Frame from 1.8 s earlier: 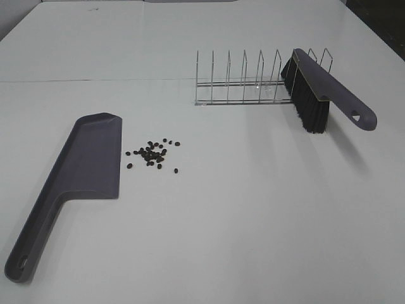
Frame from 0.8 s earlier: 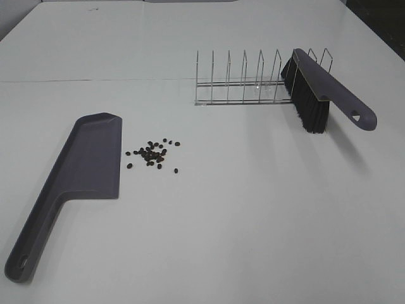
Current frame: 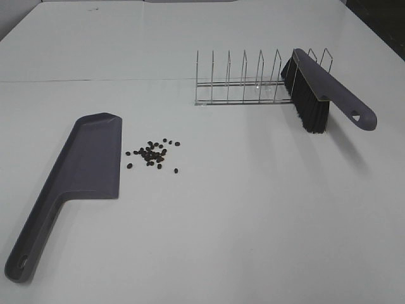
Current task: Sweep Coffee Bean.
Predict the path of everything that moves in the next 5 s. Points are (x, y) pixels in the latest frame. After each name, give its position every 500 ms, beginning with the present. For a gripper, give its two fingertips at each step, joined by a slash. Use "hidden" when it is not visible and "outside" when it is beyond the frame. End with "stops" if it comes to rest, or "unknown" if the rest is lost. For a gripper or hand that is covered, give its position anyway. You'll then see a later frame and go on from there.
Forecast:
left gripper: outside outside outside outside outside outside outside outside (47, 205)/(7, 207) (71, 219)/(19, 221) (70, 225)/(28, 225)

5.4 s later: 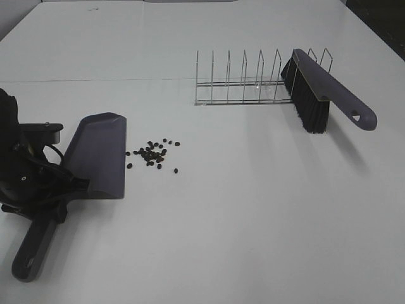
dark gray dustpan: (79, 181) (66, 178) (61, 177) (61, 177) (61, 177) (61, 177) (61, 177) (54, 179) (45, 182) (43, 184) (53, 184)
gray hand brush with black bristles: (321, 92) (321, 92) (321, 92) (321, 92) (321, 92) (321, 92) (337, 73) (323, 83) (297, 106) (259, 133) (203, 164)
left gripper: (61, 222)/(38, 222) (46, 219)/(23, 218) (39, 219)/(17, 216) (39, 219)/(17, 216) (39, 219)/(17, 216) (39, 219)/(17, 216) (39, 219)/(17, 216) (30, 222)/(12, 219) (18, 227)/(5, 222) (14, 229)/(1, 224) (24, 227)/(4, 221)
right gripper: outside outside outside (339, 39)/(387, 35) (314, 59)/(354, 56) (306, 85)/(331, 80) (323, 70)/(342, 64) (307, 81)/(325, 74) (278, 105)/(296, 97) (238, 133)/(256, 124) (184, 161)/(202, 153)

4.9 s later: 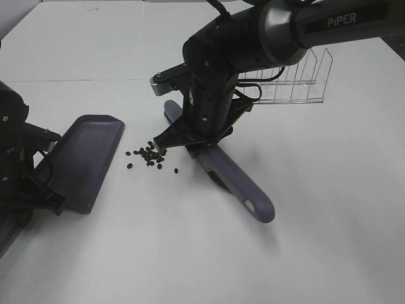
dark gray dustpan: (51, 184) (56, 183) (58, 183) (60, 182) (62, 183) (65, 183) stops
gray hand brush with black bristles: (212, 161) (180, 173) (148, 160) (115, 145) (151, 116) (225, 97) (342, 103) (363, 123) (343, 104) (334, 97) (335, 97)
coffee beans: (152, 155) (147, 156) hidden hidden (71, 178) stops
left gripper: (23, 227)/(3, 221) (29, 226)/(8, 220) (32, 225)/(11, 219) (34, 224)/(13, 219) (36, 224)/(15, 219) (39, 225)/(18, 220) (40, 225)/(18, 222) stops
right gripper: (193, 157)/(211, 149) (160, 170)/(179, 163) (135, 150)/(149, 140) (109, 128)/(118, 115) (140, 104)/(152, 92) (211, 93)/(228, 82) (327, 104)/(348, 97) (350, 123)/(373, 117) (328, 99)/(347, 94) (321, 92)/(340, 89) (322, 92)/(342, 89)

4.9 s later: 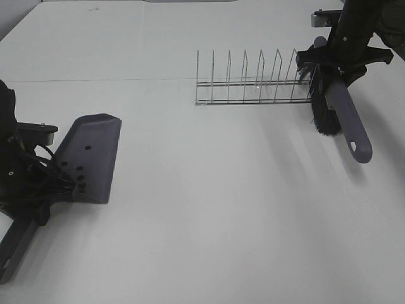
dark gray dustpan: (66, 182) (66, 182) (67, 182) (70, 179) (83, 164) (91, 153) stops
gray hand brush with black bristles: (335, 98) (336, 94) (336, 90) stops
coffee beans: (72, 179) (72, 179) (72, 179) (75, 176) (88, 162) (96, 151) stops
left gripper: (43, 225)/(21, 222) (44, 225)/(22, 223) (45, 225)/(23, 223) (49, 222)/(27, 220) (67, 204)/(44, 202) (77, 192)/(54, 191) (83, 187)/(58, 187) (89, 195)/(36, 193) (54, 172)/(8, 167) (11, 161)/(0, 156) outside
right gripper: (322, 93)/(341, 89) (319, 88)/(346, 86) (317, 84)/(350, 83) (315, 80)/(354, 81) outside outside outside outside outside outside outside

